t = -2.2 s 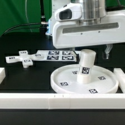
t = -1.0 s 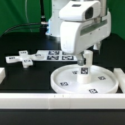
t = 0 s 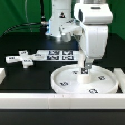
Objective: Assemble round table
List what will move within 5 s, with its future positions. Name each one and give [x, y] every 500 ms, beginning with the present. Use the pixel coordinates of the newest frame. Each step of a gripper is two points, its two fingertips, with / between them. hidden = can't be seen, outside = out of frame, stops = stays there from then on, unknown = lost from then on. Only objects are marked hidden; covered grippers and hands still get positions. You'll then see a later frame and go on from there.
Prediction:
gripper: [88, 67]/[83, 58] [87, 66]/[81, 59] [85, 65]/[82, 59] [81, 64]/[85, 59] [79, 64]/[87, 60] [78, 63]/[91, 60] [78, 62]/[92, 61] [79, 61]/[93, 62] [83, 60]/[93, 63] [83, 60]/[93, 64] [79, 60]/[100, 63]

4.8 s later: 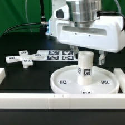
gripper: [80, 59]/[98, 63] [77, 62]/[100, 62] [78, 64]/[100, 61] [78, 66]/[94, 62] [79, 65]/[92, 62] [78, 64]/[93, 63] [78, 64]/[93, 63] [70, 56]/[92, 54] [68, 55]/[91, 52] [53, 51]/[73, 46] [49, 54]/[67, 49]

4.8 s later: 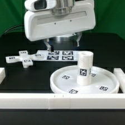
gripper: [52, 52]/[72, 48] [47, 54]/[65, 50] [39, 55]/[51, 51] [29, 55]/[43, 51] [27, 53]/[40, 49] [26, 54]/[39, 49] [21, 55]/[31, 49] [19, 57]/[29, 51] [18, 60]/[29, 54] [19, 60]/[30, 54] [20, 62]/[30, 55]

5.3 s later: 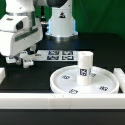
white cylindrical table leg: [85, 66] [85, 66] [85, 66] [85, 66] [85, 66] [85, 66] [83, 66] stops
white round tabletop: [85, 83] [85, 83] [85, 83] [85, 83] [85, 83] [85, 83] [82, 82] stops
white cross-shaped table base: [25, 58] [26, 58] [29, 56] [51, 44] [64, 42] [77, 40] [84, 41] [86, 35] [85, 36] [85, 38] [83, 40]
gripper: [20, 63]/[30, 56] [22, 62]/[29, 58] [24, 61]/[31, 56] [47, 48]/[56, 44] [53, 45]/[63, 41] [71, 44]/[80, 40] [81, 45]/[89, 41] [81, 40]/[90, 36] [79, 38]/[88, 34] [80, 42]/[89, 38] [78, 44]/[87, 40]

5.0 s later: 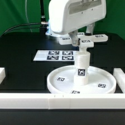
white cylindrical table leg: [82, 66] [82, 66] [82, 66] [82, 66] [81, 65] [81, 64] [81, 64] [81, 64] [82, 64] [84, 65] [85, 65]
white round tabletop: [81, 82] [81, 82] [82, 83] [82, 83] [81, 82] [81, 81] [81, 81] [81, 81] [81, 81] [83, 81] [85, 82]
white cross-shaped table base: [83, 40] [83, 41] [83, 41] [83, 41] [82, 46] [82, 49] [82, 49] [82, 49] [83, 49] [84, 49] [86, 49]
gripper: [78, 44]/[87, 40] [78, 46]/[87, 41] [78, 46]/[87, 41] [78, 46]/[87, 41] [77, 50]/[85, 45] [77, 54]/[85, 49] [77, 54]/[85, 49] [77, 54]/[85, 49] [75, 54]/[88, 50] [77, 53]/[93, 51] [78, 52]/[94, 52]

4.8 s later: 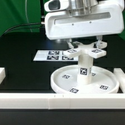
gripper: [78, 52]/[94, 51] [79, 52]/[94, 52] [81, 51]/[91, 53] [84, 51]/[87, 54] [86, 50]/[85, 54] [89, 49]/[83, 55] [90, 42]/[87, 47] [86, 43]/[93, 46] [83, 45]/[102, 44] [79, 46]/[103, 42] [84, 48]/[106, 42]

